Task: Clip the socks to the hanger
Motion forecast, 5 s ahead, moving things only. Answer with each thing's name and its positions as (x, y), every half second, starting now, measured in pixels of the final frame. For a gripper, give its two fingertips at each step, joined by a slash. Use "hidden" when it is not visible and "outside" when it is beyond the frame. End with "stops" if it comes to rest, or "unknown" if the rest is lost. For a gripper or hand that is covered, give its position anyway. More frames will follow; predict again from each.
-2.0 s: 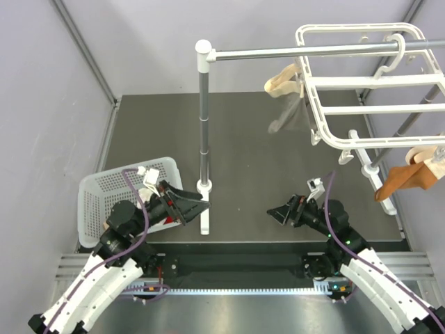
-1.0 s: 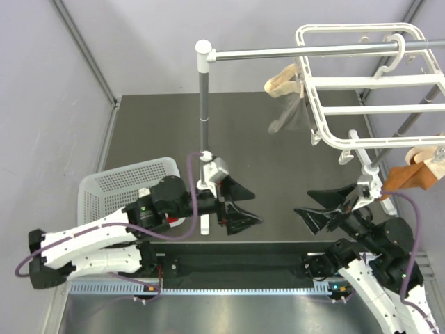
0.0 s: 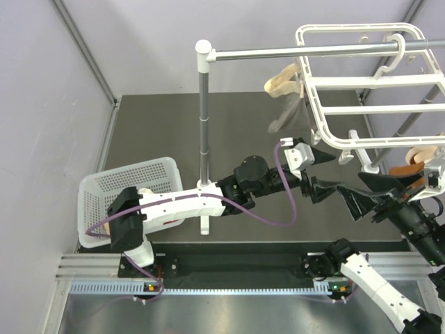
robot's left gripper: (335, 157)/(346, 183) (347, 149)/(355, 169) (352, 162)/(353, 167) (349, 171)/(350, 176) (344, 170)/(344, 174) (288, 161)/(297, 175) (170, 190)/(185, 188) (142, 185)/(158, 176) (147, 196)/(159, 187) (146, 200)/(151, 195) (151, 197)/(151, 197)
robot's right gripper: (338, 181)/(358, 170) (342, 178)/(359, 168) (338, 169)/(354, 161) (338, 158)/(347, 152) (336, 152)/(336, 152) (332, 149)/(333, 148) (333, 148)/(335, 147) (328, 149)/(329, 149) stops

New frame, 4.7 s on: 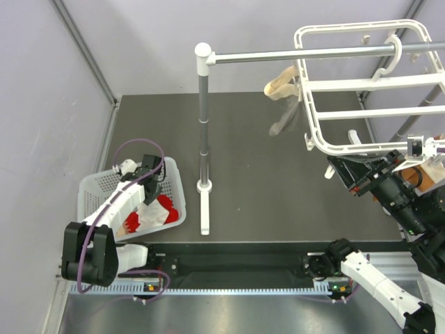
white clip hanger: (374, 85) (374, 85) (373, 85) (374, 85) (374, 84) (374, 84) (374, 85) (373, 84) (372, 84) (366, 82) (356, 82)
white sock: (150, 210) (152, 203) (160, 187) (154, 194) (148, 202) (147, 204) (147, 204) (145, 201) (172, 180) (229, 196) (278, 206)
robot's left gripper: (148, 199)/(151, 195) (152, 191)/(152, 191) (148, 163)/(148, 163) (130, 174)/(130, 174) (149, 191)/(152, 189) (133, 198)/(147, 185) (134, 210)/(141, 199) (140, 200)/(140, 200) (161, 165)/(161, 165) (219, 186)/(219, 186) (282, 191)/(282, 191)
robot's right gripper: (329, 152)/(331, 151) (330, 152)/(331, 151) (330, 152)/(331, 151) (330, 152)/(331, 151) (329, 152)/(331, 151) (329, 152)/(330, 152) (329, 154)/(330, 153) (328, 154)/(329, 154) (325, 155)/(326, 154) (319, 157)/(321, 157) (311, 162)/(312, 161)

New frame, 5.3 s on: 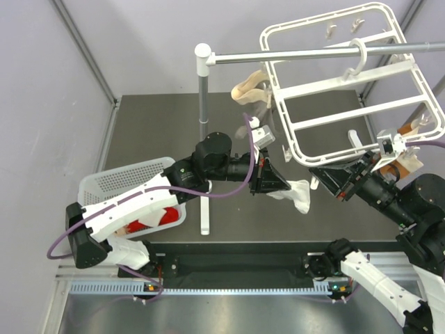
white clip hanger: (350, 82) (350, 82) (350, 83) (350, 83) (350, 83) (347, 83) (347, 84) (349, 86) (350, 88) (350, 89) (341, 89)
white sock: (294, 194) (296, 208) (293, 202) (299, 196) (302, 198) (301, 198) (309, 197) (314, 196) (313, 196) (313, 196) (328, 200)
robot's left gripper: (290, 186)/(290, 186) (296, 190)/(296, 190) (297, 183)/(297, 183) (302, 178)/(302, 178) (306, 182)/(306, 182) (308, 180)/(308, 182) (274, 160)/(284, 175) (290, 153)/(299, 172) (302, 158)/(303, 162) (324, 172)/(326, 177) (324, 180)/(327, 185)
robot's right gripper: (310, 164)/(311, 163) (310, 165)/(311, 164) (311, 166)/(312, 165) (311, 166)/(311, 165) (310, 166)/(311, 166) (307, 171)/(314, 165) (311, 172)/(322, 164) (320, 178)/(337, 165) (326, 189)/(342, 171) (315, 197)/(322, 176) (319, 181)/(328, 170)

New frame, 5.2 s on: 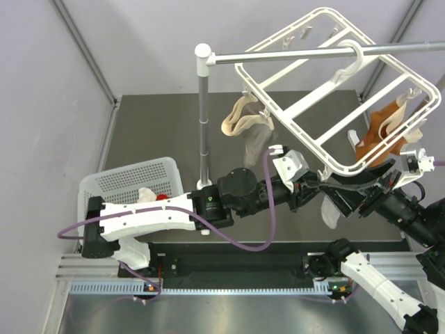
white clip hanger: (337, 89) (343, 87) (344, 84) (344, 81) (344, 80) stops
white sock: (334, 201) (333, 197) (340, 193) (334, 187) (333, 187) (331, 184) (329, 186) (330, 188) (331, 191) (333, 191) (329, 188)
white sock: (149, 210) (149, 210) (149, 210) (149, 210) (149, 210) (149, 210) (149, 210) (148, 202) (155, 187) (181, 164) (224, 174)
robot's left gripper: (326, 180)/(329, 185) (333, 180)/(336, 185) (331, 175)/(335, 180) (257, 175)/(274, 190) (166, 192)/(181, 190) (143, 191)/(156, 183) (139, 205)/(150, 194) (147, 211)/(147, 211) (137, 179)/(137, 179) (178, 163)/(178, 163) (229, 177)/(229, 177)
robot's right gripper: (319, 180)/(329, 169) (324, 172)/(331, 166) (328, 162)/(329, 162) (326, 158)/(326, 158) (324, 158)/(324, 157) (323, 158)/(324, 158) (324, 159)/(325, 159) (326, 161)/(326, 160) (325, 161)/(325, 161) (323, 161)/(324, 160) (321, 160)/(321, 160)

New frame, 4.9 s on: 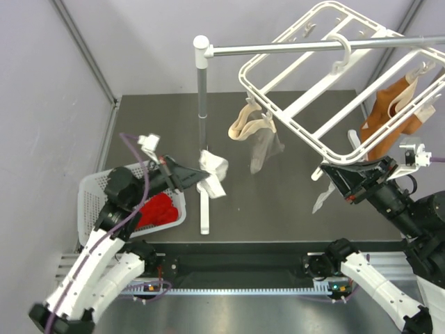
white clip hanger: (341, 79) (339, 77) (339, 76) (338, 76) (338, 76) (338, 76) (334, 77) (329, 78) (328, 76) (335, 80) (340, 87)
white sock: (330, 187) (328, 189) (327, 187) (326, 190) (327, 187) (325, 190) (324, 189) (322, 191) (318, 191) (316, 190) (344, 196)
white sock: (213, 173) (271, 175) (288, 159) (293, 155) (295, 157) (294, 156) (295, 157) (296, 159) (302, 184) (314, 181) (318, 189)
robot's left gripper: (209, 172)/(209, 172) (268, 173)/(268, 173) (283, 156)/(283, 156) (289, 155)/(289, 155) (291, 155)/(291, 155) (290, 154)/(290, 154) (294, 156)/(294, 156) (294, 156)/(294, 156) (291, 160)/(297, 160) (260, 168)/(269, 172) (241, 147)/(261, 151)
robot's right gripper: (322, 161)/(323, 160) (319, 160)/(319, 159) (318, 160)/(319, 159) (317, 160)/(317, 159) (317, 160)/(318, 160) (317, 160)/(318, 160) (317, 160)/(318, 160) (309, 170)/(317, 163) (305, 175)/(321, 165) (318, 172)/(337, 163) (345, 176)/(367, 167)

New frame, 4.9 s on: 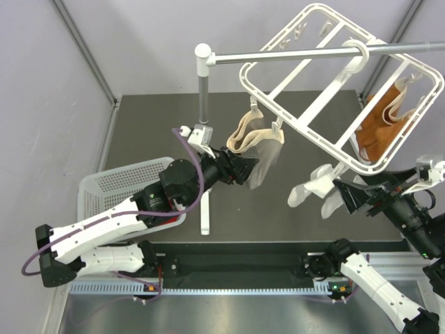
white clip hanger: (341, 87) (338, 86) (343, 86) (348, 87) (344, 86) (345, 87) (350, 82) (354, 86) (358, 77) (366, 71) (369, 84)
white sock: (339, 196) (354, 198) (339, 195) (352, 188) (345, 185) (341, 182) (302, 180) (284, 173) (304, 173) (323, 171) (368, 198)
white sock: (311, 185) (331, 196) (303, 185) (327, 198) (312, 192) (321, 185) (284, 175) (263, 154) (277, 154) (294, 154) (329, 173)
robot's left gripper: (240, 154)/(258, 158) (260, 151)/(269, 154) (282, 163)/(283, 163) (320, 196)/(322, 198) (287, 188)/(297, 195) (236, 178)/(246, 184) (214, 179)/(224, 183) (240, 188)/(251, 196) (281, 189)/(290, 199) (315, 189)/(324, 203) (319, 164)/(341, 178)
robot's right gripper: (335, 175)/(356, 166) (358, 176)/(383, 168) (360, 175)/(386, 168) (366, 177)/(394, 170) (350, 181)/(376, 175) (325, 207)/(341, 184) (300, 188)/(309, 173) (323, 169)/(341, 162) (416, 196)/(439, 180) (406, 179)/(433, 173) (404, 158)/(437, 161)

